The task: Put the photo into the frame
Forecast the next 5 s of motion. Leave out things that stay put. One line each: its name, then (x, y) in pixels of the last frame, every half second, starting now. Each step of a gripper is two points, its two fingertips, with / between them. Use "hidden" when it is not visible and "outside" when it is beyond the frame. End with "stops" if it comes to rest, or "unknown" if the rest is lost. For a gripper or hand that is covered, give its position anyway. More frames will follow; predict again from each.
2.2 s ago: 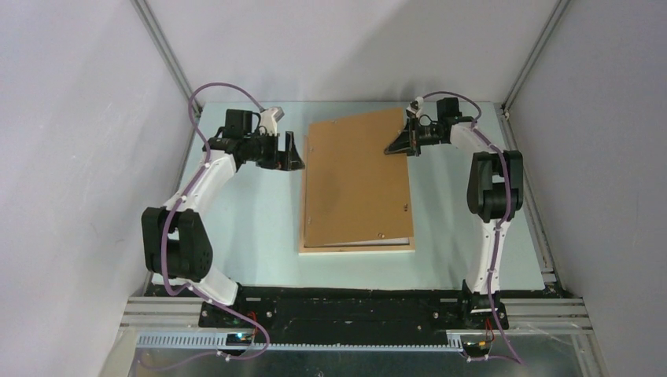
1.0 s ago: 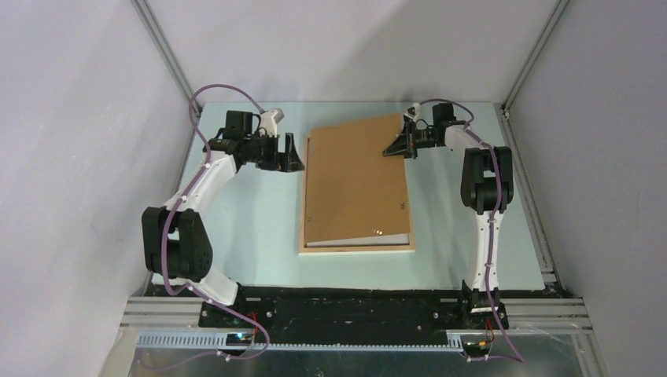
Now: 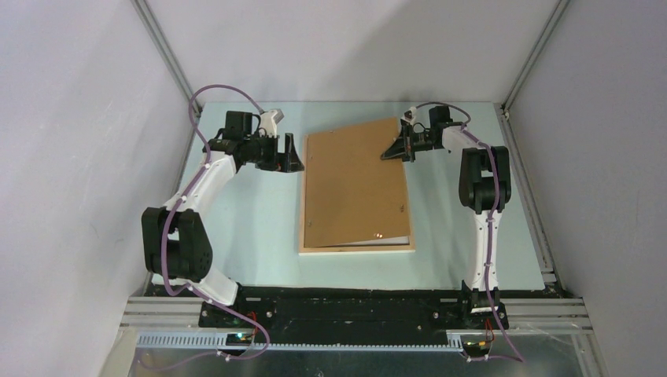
robot's right gripper: (381, 158)/(381, 158) (381, 158)/(381, 158) (380, 159)/(380, 159) (380, 159)/(380, 159) (380, 160)/(380, 160) (379, 162)/(379, 162) (379, 162)/(379, 162) (378, 161)/(380, 166) (377, 157)/(383, 167) (378, 165)/(389, 174) (376, 167)/(388, 174)

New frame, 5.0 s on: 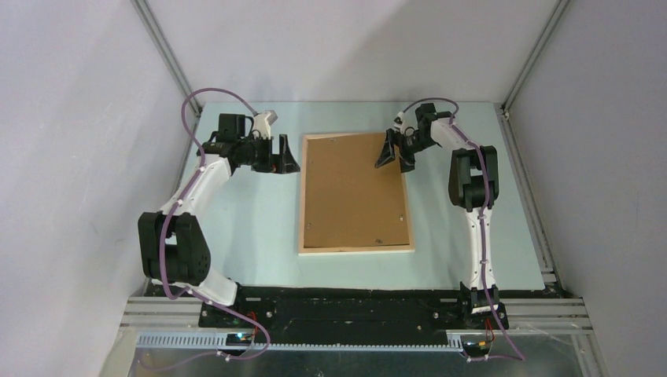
robot's left gripper: (278, 167)/(298, 168) (278, 167)/(298, 169) (278, 170)/(298, 171) (278, 170)/(298, 171) (278, 171)/(299, 172) (276, 172)/(298, 173) (280, 178)/(303, 178) (292, 186)/(307, 187) (299, 188)/(305, 188) stops
robot's right gripper: (376, 167)/(388, 174) (374, 168)/(387, 174) (371, 168)/(386, 173) (374, 170)/(393, 173) (380, 165)/(399, 166) (390, 180)/(410, 176) (393, 193)/(413, 187) (397, 194)/(416, 189) stops

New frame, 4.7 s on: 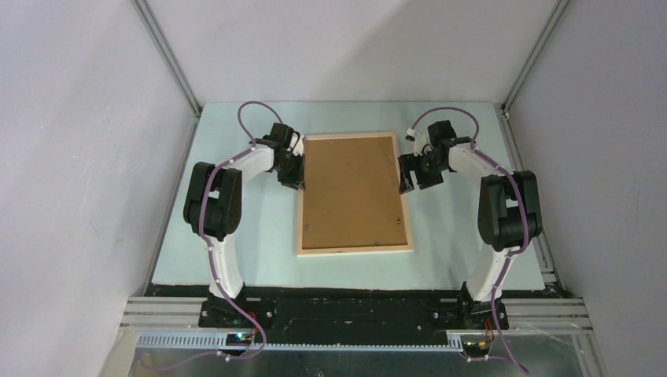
robot's right gripper: (400, 192)/(419, 188) (399, 192)/(417, 188) (398, 200)/(417, 195) (394, 220)/(413, 212) (396, 226)/(413, 217) (400, 225)/(411, 218) (404, 223)/(411, 219) (399, 222)/(413, 213) (403, 180)/(421, 176) (401, 170)/(418, 168) (403, 172)/(417, 170)

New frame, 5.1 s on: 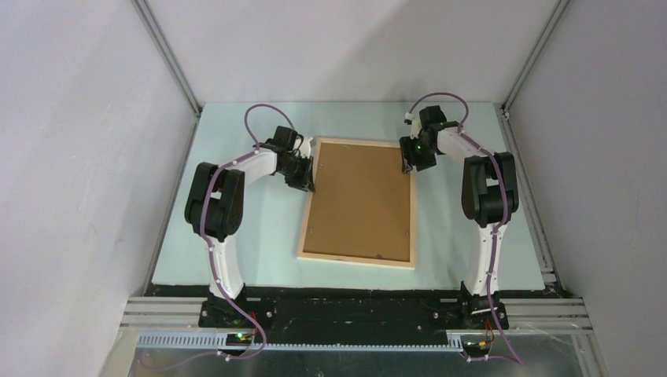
brown backing board: (360, 201) (360, 201) (360, 201) (360, 201) (360, 201) (360, 201) (360, 201) (368, 201) (377, 195) stops
light wooden picture frame: (360, 201) (360, 201) (360, 201) (360, 201) (360, 201) (360, 201) (360, 201) (368, 201) (377, 195) stops
robot's left gripper: (311, 191)/(315, 191) (311, 191)/(315, 191) (311, 191)/(315, 191) (311, 191)/(315, 191) (311, 191)/(315, 191) (311, 191)/(315, 191) (311, 191)/(315, 191) (316, 194)/(319, 194) (319, 195)/(332, 196) (319, 211)/(336, 217) (324, 215)/(338, 223)
robot's right gripper: (404, 171)/(417, 170) (404, 172)/(416, 170) (406, 171)/(415, 169) (409, 170)/(415, 169) (404, 171)/(417, 169) (410, 192)/(423, 191) (408, 198)/(417, 198) (419, 195)/(419, 195) (427, 187)/(427, 187) stops

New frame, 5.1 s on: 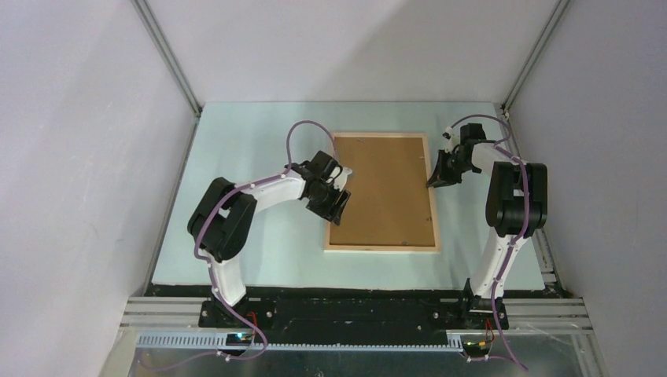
brown backing board: (380, 192) (381, 192) (381, 192) (381, 192) (381, 192) (381, 192) (380, 196) (377, 203) stops
light wooden picture frame: (380, 192) (381, 192) (381, 192) (381, 192) (381, 192) (381, 192) (380, 196) (377, 203) (375, 208) stops
robot's left gripper: (325, 216)/(339, 224) (326, 218)/(335, 222) (325, 217)/(335, 222) (326, 217)/(335, 222) (327, 218)/(333, 221) (322, 214)/(337, 223) (309, 188)/(330, 198) (309, 168)/(332, 173) (313, 173)/(332, 177) (316, 173)/(332, 176) (322, 174)/(329, 176)
robot's right gripper: (431, 185)/(431, 185) (432, 185)/(432, 185) (432, 185)/(432, 185) (432, 185)/(432, 185) (432, 185)/(432, 185) (432, 185)/(432, 185) (431, 187)/(431, 187) (425, 199)/(426, 199) stops

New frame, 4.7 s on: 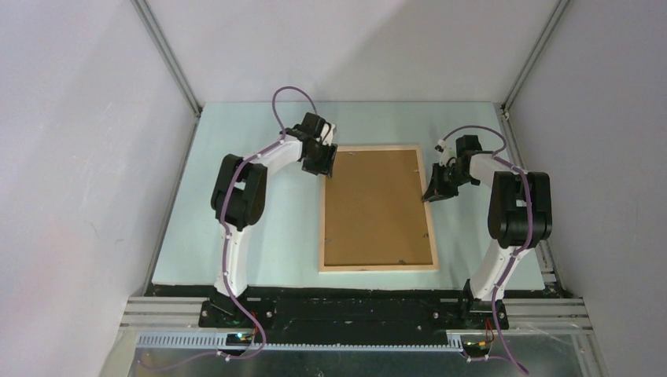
brown backing board: (375, 207) (375, 207) (375, 207) (375, 207) (375, 207) (375, 207) (376, 207) (377, 209) (378, 209) (380, 206) (385, 193)
light wooden picture frame: (375, 208) (375, 208) (375, 208) (375, 208) (375, 208) (375, 208) (376, 208) (377, 209) (378, 209) (380, 206) (385, 193)
robot's left gripper: (319, 174)/(331, 176) (323, 174)/(328, 175) (319, 173)/(332, 176) (317, 172)/(333, 176) (316, 171)/(327, 174) (320, 170)/(327, 172) (315, 169)/(328, 172) (295, 169)/(316, 174) (279, 175)/(300, 181) (278, 175)/(300, 181) (274, 184)/(295, 192)
robot's right gripper: (425, 200)/(425, 200) (426, 200)/(426, 200) (426, 200)/(426, 201) (426, 200)/(426, 200) (426, 200)/(426, 200) (426, 200)/(426, 200) (427, 200)/(427, 200) (428, 201)/(429, 202) (423, 201)/(431, 202) (427, 199)/(429, 199) (427, 169)/(429, 169)

